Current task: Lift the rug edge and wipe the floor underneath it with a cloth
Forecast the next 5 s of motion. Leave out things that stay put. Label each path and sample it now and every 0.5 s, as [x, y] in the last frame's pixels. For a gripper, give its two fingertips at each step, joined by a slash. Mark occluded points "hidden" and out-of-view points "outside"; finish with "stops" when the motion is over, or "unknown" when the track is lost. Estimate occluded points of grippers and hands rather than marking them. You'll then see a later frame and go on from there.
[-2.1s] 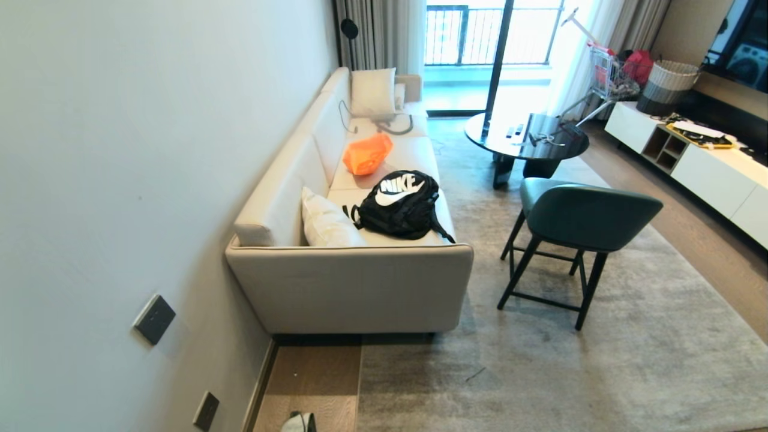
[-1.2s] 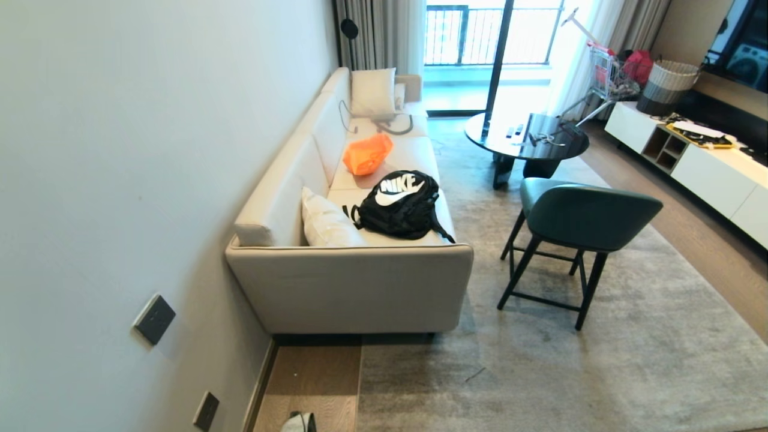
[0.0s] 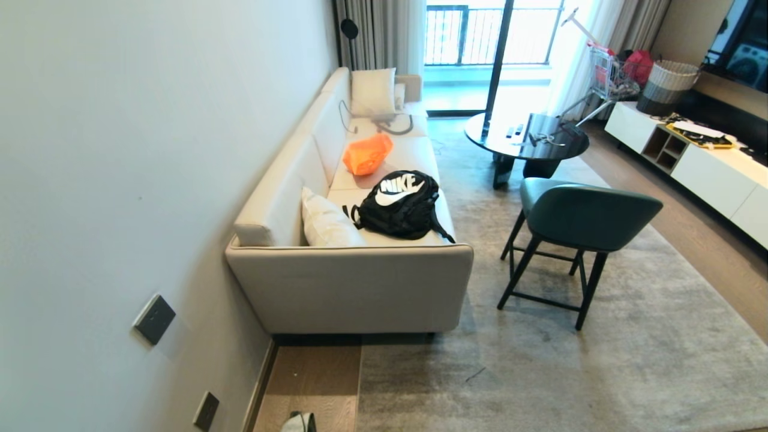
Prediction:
grey and white cloth: [298, 428] [298, 428] [298, 428] [298, 428] [298, 428] [298, 428] [298, 428] [296, 427] [293, 425] [291, 421] [286, 416]

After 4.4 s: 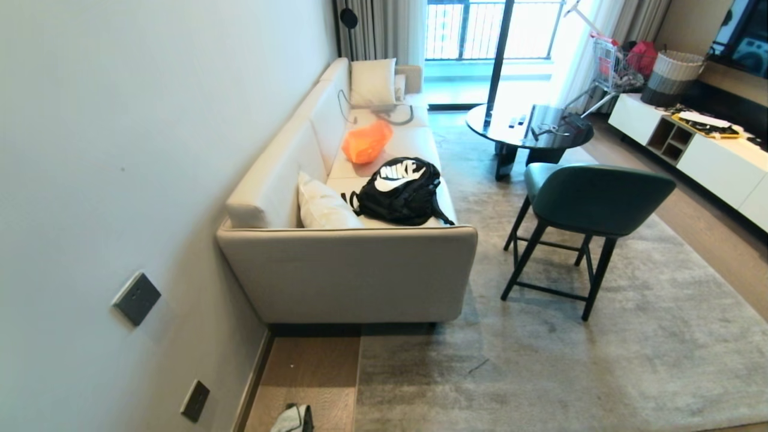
grey and white cloth: [292, 422] [287, 417] [283, 411] [278, 405] [274, 399] [269, 393] stops

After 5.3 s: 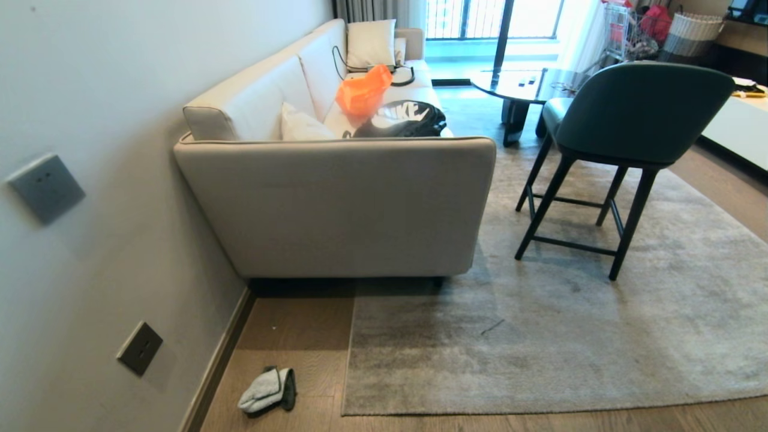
grey and white cloth: [268, 391] [268, 389] [268, 386] [266, 368] [264, 351] [262, 334] [257, 319] [252, 304] [245, 290] [237, 277] [225, 263]

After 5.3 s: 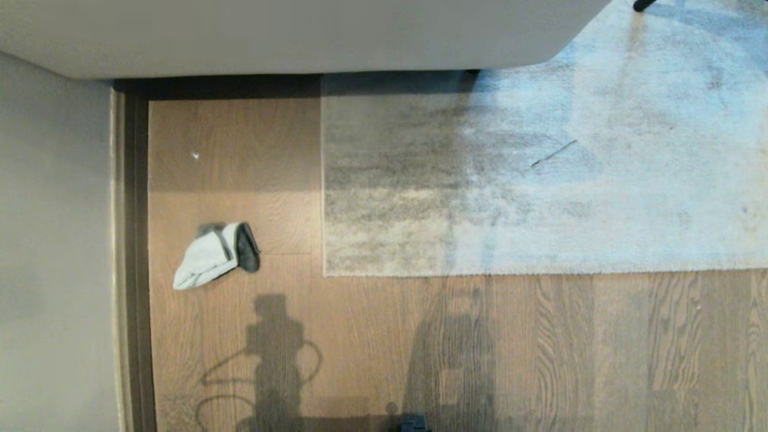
grey and white cloth: [217, 254] [201, 242] [182, 230] [176, 227] stops

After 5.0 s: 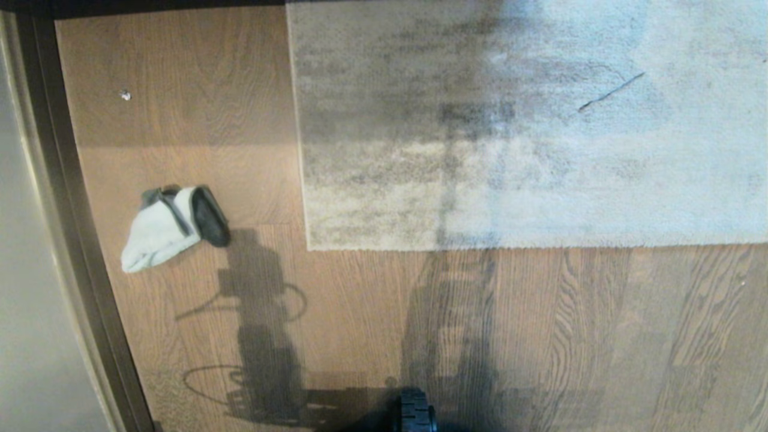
robot's left gripper: outside [4, 388]/[7, 389] [34, 353]/[36, 353] [95, 316]/[97, 316] [96, 271]/[143, 265] [69, 261]/[143, 253] [78, 225]/[156, 216] [94, 221]/[169, 213] [102, 213]/[176, 206] [114, 213]/[185, 207] [132, 224]/[198, 218]

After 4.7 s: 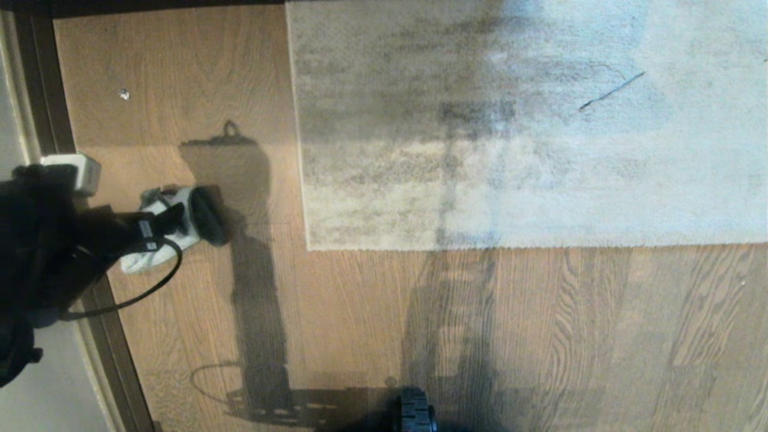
grey and white cloth: [175, 227] [175, 227] [175, 227] [177, 226] [178, 226] [178, 224] [178, 221] [171, 214] [155, 208] [137, 204] [127, 212]
robot's left gripper: [124, 221]/[192, 215] [138, 234]/[203, 229] [147, 238]/[209, 234] [161, 241]/[201, 239] [178, 242]/[180, 242] [171, 243]/[172, 243] [150, 242]/[152, 241] [118, 240]/[120, 239] [90, 234]/[92, 233] [65, 227]/[67, 227] [53, 264]/[56, 263]

